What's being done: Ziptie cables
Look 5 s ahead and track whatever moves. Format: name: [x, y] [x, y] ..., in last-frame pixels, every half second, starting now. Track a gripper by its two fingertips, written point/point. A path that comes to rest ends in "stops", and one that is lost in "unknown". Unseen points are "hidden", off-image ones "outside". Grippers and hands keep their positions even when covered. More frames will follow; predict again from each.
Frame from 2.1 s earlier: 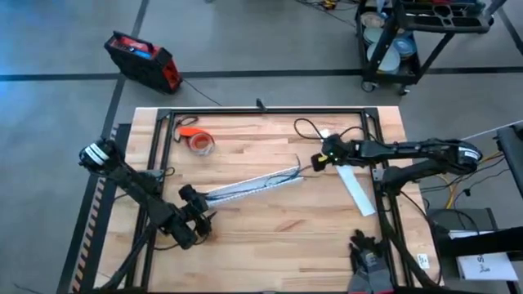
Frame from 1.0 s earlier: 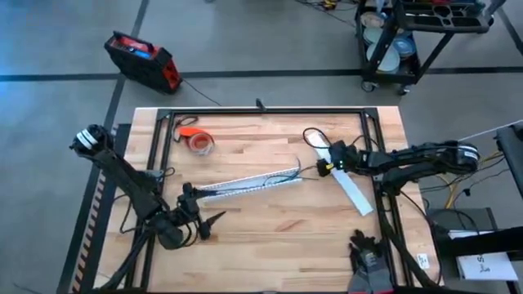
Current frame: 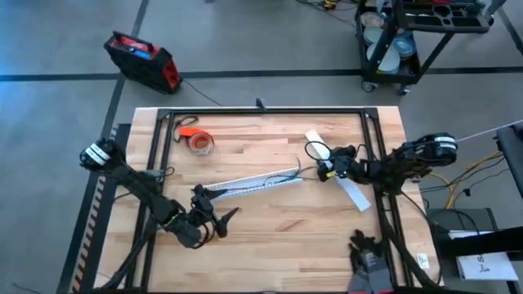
white duct cover strip: [338, 170] [334, 169] [335, 171] [335, 171] [335, 171] [335, 171] [335, 170] [334, 170] [330, 168] [324, 166] [320, 165]
left gripper: [228, 189]/[239, 207] [230, 189]/[241, 205] [232, 188]/[243, 204] [236, 187]/[247, 202] [245, 183]/[255, 199] [255, 180]/[264, 197] [257, 176]/[264, 194] [260, 171]/[265, 191] [258, 173]/[262, 193] [254, 177]/[258, 196] [251, 181]/[253, 199]
right gripper: [320, 162]/[319, 171] [314, 158]/[311, 169] [311, 158]/[312, 170] [309, 158]/[312, 170] [309, 158]/[312, 169] [310, 157]/[311, 169] [309, 157]/[311, 169] [309, 156]/[311, 168] [304, 154]/[305, 167] [299, 152]/[297, 165] [294, 152]/[291, 166]

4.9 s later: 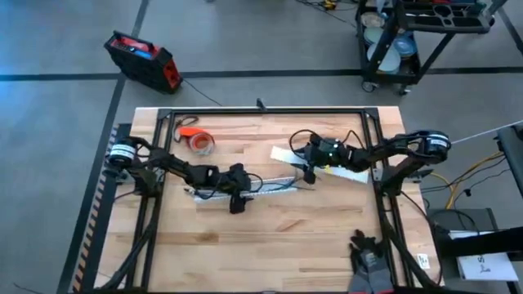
white duct cover strip: [320, 164] [321, 169] [322, 175] [321, 177] [320, 176] [319, 176] [319, 176] [320, 177] [320, 184] [314, 195] [308, 206]
left gripper: [252, 180]/[254, 198] [247, 183]/[249, 200] [251, 181]/[254, 198] [256, 182]/[260, 200] [256, 183]/[258, 201] [255, 184]/[258, 202] [255, 185]/[255, 202] [255, 186]/[253, 202] [256, 191]/[257, 207] [258, 204]/[261, 221] [260, 216]/[265, 235]
right gripper: [294, 150]/[290, 164] [294, 160]/[292, 175] [294, 171]/[294, 187] [292, 176]/[293, 192] [291, 175]/[292, 192] [289, 175]/[292, 191] [289, 175]/[292, 190] [290, 176]/[292, 190] [290, 182]/[293, 196] [286, 193]/[291, 209] [282, 205]/[289, 223]

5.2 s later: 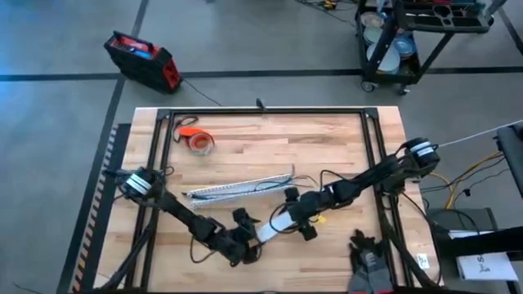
white duct cover strip: [306, 210] [305, 211] [305, 212] [305, 212] [306, 208] [311, 190] [315, 176] stops
left gripper: [261, 221]/[266, 241] [260, 218]/[266, 238] [260, 215]/[266, 235] [259, 212]/[266, 232] [243, 186]/[251, 205] [246, 170]/[252, 190] [254, 170]/[259, 189] [257, 176]/[262, 195] stops
right gripper: [280, 209]/[288, 228] [279, 212]/[287, 230] [278, 215]/[285, 232] [276, 217]/[283, 234] [277, 211]/[283, 227] [280, 188]/[284, 205] [281, 173]/[284, 189] stops

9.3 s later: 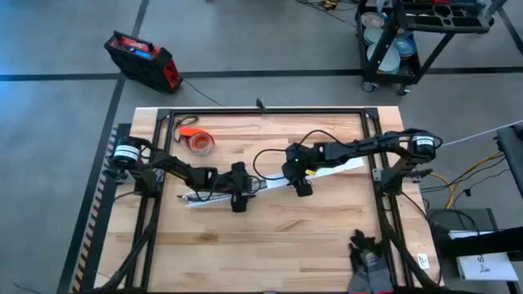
right gripper: [283, 169]/[286, 185] [282, 169]/[285, 186] [281, 170]/[285, 186] [276, 166]/[280, 182] [270, 173]/[274, 190] [267, 175]/[270, 190] stops

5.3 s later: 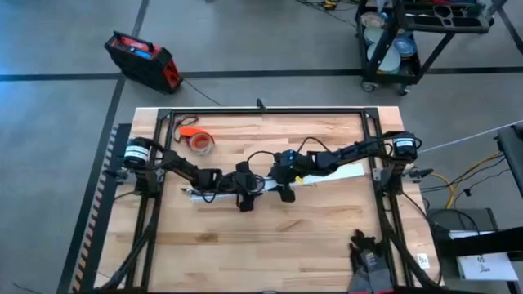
left gripper: [260, 178]/[264, 194] [260, 178]/[264, 194] [259, 178]/[263, 194] [259, 178]/[264, 194] [261, 177]/[266, 194] [264, 177]/[268, 193] [264, 176]/[268, 192] [262, 175]/[266, 191] [246, 175]/[251, 192] [239, 176]/[243, 193] [240, 178]/[244, 194]

